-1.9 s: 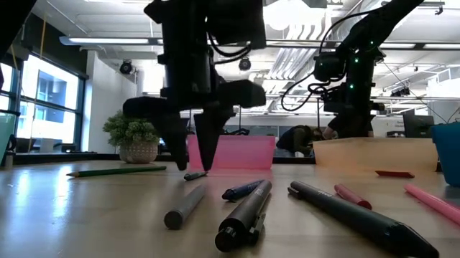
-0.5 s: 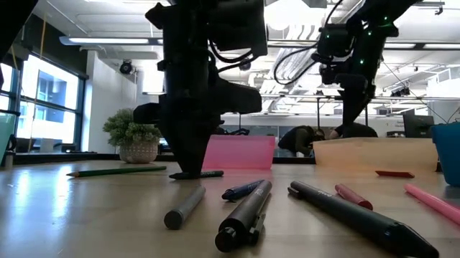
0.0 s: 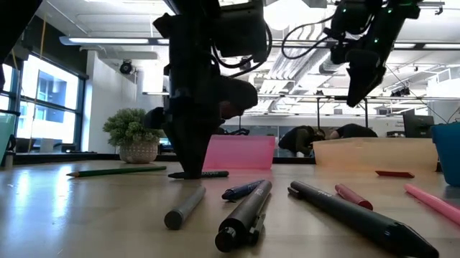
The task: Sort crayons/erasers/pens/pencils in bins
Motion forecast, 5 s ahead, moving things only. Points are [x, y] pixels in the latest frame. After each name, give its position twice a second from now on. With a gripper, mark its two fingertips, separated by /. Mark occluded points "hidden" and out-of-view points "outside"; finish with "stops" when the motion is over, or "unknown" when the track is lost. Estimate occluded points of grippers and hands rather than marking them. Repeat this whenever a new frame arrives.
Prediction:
dark green crayon: [199, 175] [240, 150] [298, 106] [325, 51] [332, 14] [329, 10] [328, 8] [327, 9] [345, 30] [402, 52] hidden
robot's left gripper: [192, 177]/[193, 177] [233, 156]/[233, 155] [296, 113]/[296, 112] [329, 51]/[329, 50] [329, 10]/[329, 9] [327, 7]/[327, 6] [326, 8]/[326, 7] [327, 10]/[327, 9] [326, 35]/[327, 24] [322, 60]/[324, 51] [314, 85]/[316, 81]
robot's right gripper: [349, 105]/[351, 107] [352, 81]/[354, 87] [337, 32]/[339, 43] outside/[336, 9] outside outside/[317, 3] [320, 3]/[321, 13] [319, 10]/[320, 12] [333, 30]/[333, 31] [388, 54]/[388, 55] [437, 65]/[437, 66]

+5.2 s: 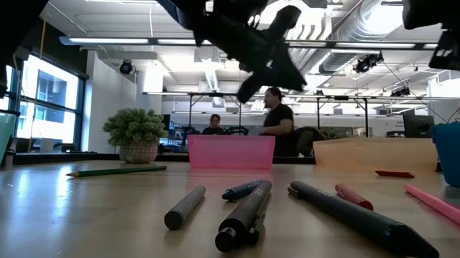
robot's left gripper: [302, 88]/[305, 85] [230, 100]/[231, 99] [169, 103]/[169, 103] [141, 96]/[141, 96] [100, 131]/[100, 131] [114, 132]/[114, 132] [120, 133]/[124, 132] [117, 132]/[122, 134] [106, 159]/[110, 161] [127, 163]/[132, 164] [119, 174]/[124, 175]

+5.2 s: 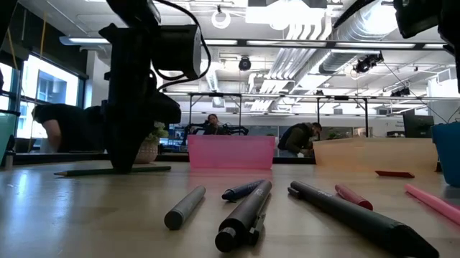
green pencil: [114, 171] [114, 171] [117, 169] [180, 136] [229, 109] [247, 100] hidden hidden hidden hidden hidden
robot's left gripper: [118, 175]/[123, 177] [118, 177]/[119, 177] [130, 170]/[131, 170] [169, 146]/[170, 146] [243, 99]/[243, 99] [239, 100]/[240, 100] [232, 123]/[232, 123] [232, 127]/[233, 127] [232, 106]/[236, 101] [219, 70]/[222, 65] [199, 72]/[202, 67]
robot's right gripper: outside [425, 82]/[429, 86] [411, 74]/[415, 79] [398, 79]/[401, 83] [393, 84]/[394, 86] [383, 85]/[387, 87] [378, 88]/[387, 91] [379, 89]/[391, 92] [385, 94]/[396, 97] [392, 96]/[399, 99] [391, 96]/[396, 98]

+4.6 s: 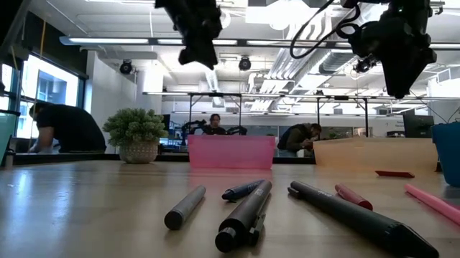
red eraser: [395, 174] [395, 174] [395, 174] [395, 174] [395, 174] [395, 174] [395, 174] [395, 174] [392, 174] [391, 174] [374, 173]
robot's left gripper: [213, 68]/[215, 64] [198, 70]/[201, 66] [198, 61]/[201, 56] [198, 60]/[202, 54] [198, 60]/[202, 55] [198, 61]/[201, 56] [194, 62]/[198, 57] [192, 64]/[196, 59] [187, 61]/[190, 56] [169, 67]/[172, 62] [164, 71]/[169, 62]
robot's right gripper: [392, 96]/[399, 99] [390, 96]/[396, 99] [385, 123]/[391, 127] [376, 135]/[388, 141] [372, 132]/[383, 138] [396, 167]/[404, 165] [397, 178]/[406, 175] [404, 186]/[414, 182] [401, 183]/[404, 182] [393, 176]/[396, 176] [377, 175]/[380, 175]

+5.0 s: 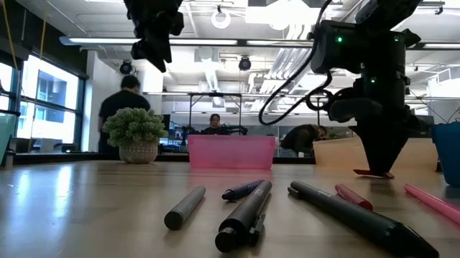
red eraser: [374, 173] [330, 146] [289, 105] [259, 65] [246, 47] [239, 37] [239, 37] [239, 38] [222, 42] [193, 49] [88, 28]
robot's left gripper: [164, 71]/[169, 62] [162, 69]/[168, 59] [161, 58]/[167, 43] [183, 43]/[192, 26] [212, 31]/[222, 13] [227, 40]/[237, 22] [232, 46]/[241, 30] [238, 37]/[239, 34] [238, 36]/[238, 36] [194, 47]/[195, 47] [94, 24]/[94, 23]
robot's right gripper: [377, 175]/[380, 175] [332, 147]/[334, 149] [292, 107]/[293, 110] [260, 66]/[261, 69] [244, 41]/[245, 43] [241, 42]/[242, 43] [241, 42]/[242, 43] [242, 43]/[243, 45] [241, 44]/[244, 47] [252, 42]/[256, 49] [257, 45]/[260, 51]

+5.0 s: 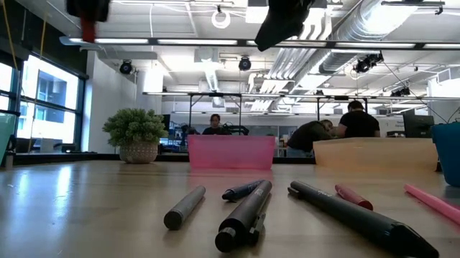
pink pen: [438, 204] [438, 204] [438, 204] [438, 204] [438, 204] [438, 204] [438, 204] [438, 204] [438, 204] [439, 208] [441, 214]
robot's left gripper: [94, 24]/[94, 23] outside outside outside outside outside outside outside outside outside outside
robot's right gripper: [257, 45]/[260, 51] [256, 45]/[260, 51] [256, 30]/[257, 41] [270, 25]/[264, 40] [295, 38]/[281, 54] [318, 35]/[296, 52] [414, 87]/[362, 95] [440, 137]/[380, 137] outside/[397, 160] outside/[412, 203] [457, 212]/[440, 208]

